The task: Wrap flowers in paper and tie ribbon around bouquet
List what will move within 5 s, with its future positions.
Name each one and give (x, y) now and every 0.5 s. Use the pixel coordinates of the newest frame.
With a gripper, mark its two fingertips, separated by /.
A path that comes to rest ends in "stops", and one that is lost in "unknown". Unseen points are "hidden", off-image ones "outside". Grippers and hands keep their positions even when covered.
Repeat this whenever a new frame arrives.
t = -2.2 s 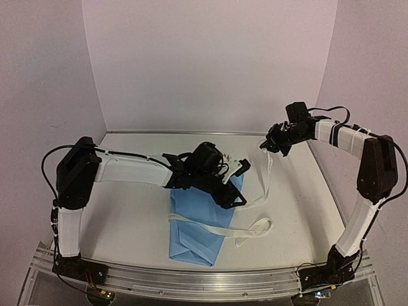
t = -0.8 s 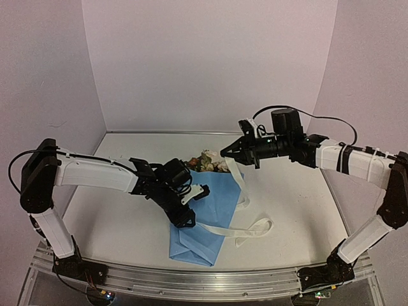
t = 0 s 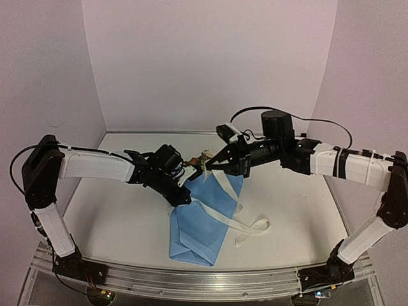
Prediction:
cream printed ribbon: (224, 208) (224, 219) (223, 224) (223, 224) (224, 224) (224, 226) (224, 226) (223, 224) (221, 222) stops
robot's left gripper: (190, 202)/(190, 203) (190, 198)/(190, 198) (191, 192)/(191, 192) (192, 196)/(192, 196) (193, 206)/(193, 207) (195, 213)/(195, 213) (195, 211)/(196, 211) (193, 206)/(193, 206) (191, 208)/(191, 208) (187, 215)/(192, 217) (185, 203)/(192, 208)
robot's right gripper: (206, 167)/(206, 167) (192, 213)/(192, 213) (212, 224)/(212, 224) (216, 219)/(217, 219) (214, 217)/(221, 215) (215, 214)/(222, 212) (215, 212)/(215, 212) (200, 206)/(204, 206) (201, 201)/(208, 202) (208, 202)/(217, 203) (218, 202)/(229, 201)

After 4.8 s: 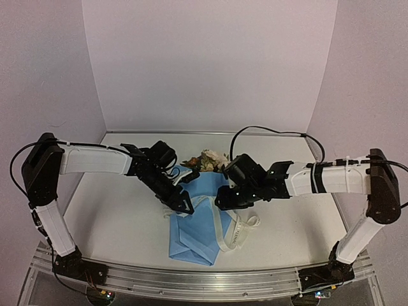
cream printed ribbon: (220, 222) (219, 222) (219, 222) (218, 221) (217, 220) (215, 218) (213, 214) (211, 204) (210, 198) stops
robot's left gripper: (185, 209)/(193, 213) (184, 195)/(191, 199) (189, 201)/(194, 205) (192, 201)/(192, 201) (190, 194)/(190, 194) (188, 193)/(188, 193) (166, 184)/(166, 184) (138, 178)/(139, 178) (119, 177)/(120, 177) (104, 181)/(104, 181) (101, 189)/(101, 189)
robot's right gripper: (216, 203)/(226, 202) (225, 203)/(236, 201) (238, 207)/(251, 205) (234, 210)/(246, 208) (249, 212)/(264, 210) (253, 221)/(266, 220) (262, 213)/(262, 213) (268, 191)/(268, 191) (282, 187)/(282, 187) (289, 189)/(289, 189) (295, 198)/(295, 198)

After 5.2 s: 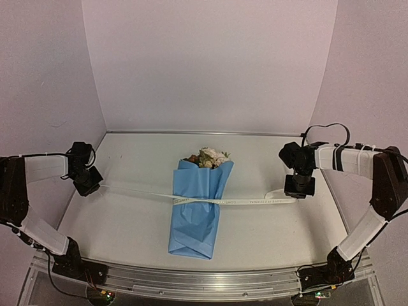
flower bouquet in blue paper: (198, 202) (200, 201) (202, 200) (201, 200) (200, 201) (200, 201) (200, 201) (200, 201) (200, 198) (200, 193) (197, 192)
cream printed ribbon: (209, 200) (207, 201) (206, 203) (204, 207) (203, 209) (203, 209) (203, 209) (203, 209) (204, 207) (208, 203) (212, 202)
robot's left gripper: (97, 188)/(97, 188) (82, 193)/(82, 193) (81, 193)/(81, 193) (81, 194)/(82, 193) (88, 179)/(100, 167) (144, 177)/(156, 183) (166, 197)/(172, 212) (171, 200)/(176, 215) (177, 200)/(177, 201) (175, 184)/(175, 185) (161, 195)/(161, 195)
robot's right gripper: (297, 197)/(297, 197) (317, 200)/(317, 201) (328, 207)/(328, 207) (321, 205)/(324, 208) (296, 195)/(312, 200) (254, 207)/(269, 200) (232, 229)/(243, 213) (224, 231)/(234, 215) (224, 216)/(225, 215) (236, 198)/(236, 198) (250, 205)/(250, 205)

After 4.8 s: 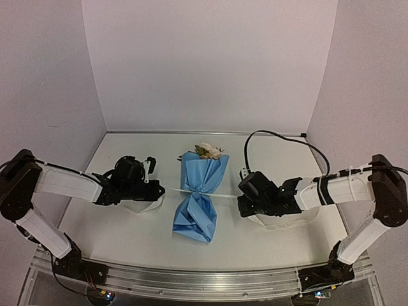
flower bouquet in blue paper: (199, 191) (194, 194) (198, 199) stops
cream printed ribbon: (211, 201) (214, 205) (213, 209) (211, 212) (215, 213) (218, 213) (220, 214) (222, 214) (221, 213) (217, 209) (215, 207)
robot's left gripper: (162, 190)/(162, 190) (154, 194)/(155, 194) (172, 194)/(172, 194) (187, 195)/(187, 195) (198, 194)/(198, 195) (213, 199)/(215, 200) (226, 199)/(227, 201) (227, 204)/(228, 205) (228, 205)/(228, 205) (227, 210)/(228, 212) (230, 203)/(233, 211)
robot's right gripper: (246, 201)/(246, 201) (256, 207)/(256, 207) (276, 220)/(279, 219) (264, 219)/(277, 215) (252, 215)/(266, 211) (251, 214)/(266, 210) (257, 216)/(275, 211) (265, 233)/(279, 229) (275, 230)/(275, 230) (238, 184)/(239, 184) (234, 179)/(234, 180)

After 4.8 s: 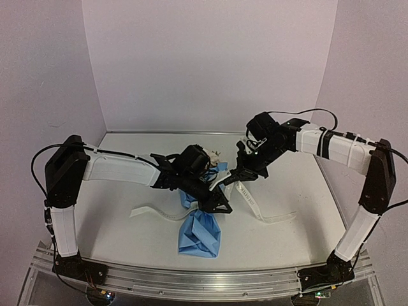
cream printed ribbon: (215, 207) (215, 208) (214, 208) (210, 208) (204, 208) (200, 211) (199, 212) (199, 212) stops
robot's left gripper: (229, 206)/(231, 212) (230, 200)/(235, 211) (226, 201)/(232, 213) (225, 194)/(230, 205) (193, 178)/(198, 179) (199, 181)/(202, 191) (203, 183)/(207, 195) (211, 187)/(212, 189) (198, 190)/(198, 191) stops
robot's right gripper: (234, 180)/(234, 180) (235, 181)/(235, 181) (236, 183)/(236, 183) (237, 183)/(237, 183) (216, 185)/(216, 185) (214, 197)/(214, 197) (215, 200)/(215, 200) (216, 201)/(216, 201) (222, 224)/(235, 219) (218, 210)/(228, 210) (221, 216)/(224, 216)

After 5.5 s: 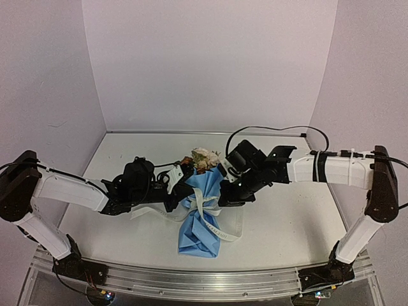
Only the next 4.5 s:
robot's left gripper: (195, 190)/(195, 190) (198, 195)/(200, 201) (193, 192)/(198, 208) (192, 189)/(197, 204) (198, 192)/(203, 205) (204, 196)/(206, 202) (201, 193)/(201, 193) (197, 189)/(197, 189) (197, 197)/(197, 197) (197, 196)/(197, 196)
robot's right gripper: (220, 204)/(220, 204) (220, 195)/(220, 195) (216, 190)/(216, 190) (210, 186)/(211, 186) (207, 188)/(207, 188) (205, 190)/(205, 190) (213, 199)/(224, 199) (200, 212)/(209, 207) (204, 224)/(212, 216) (204, 233)/(213, 221)

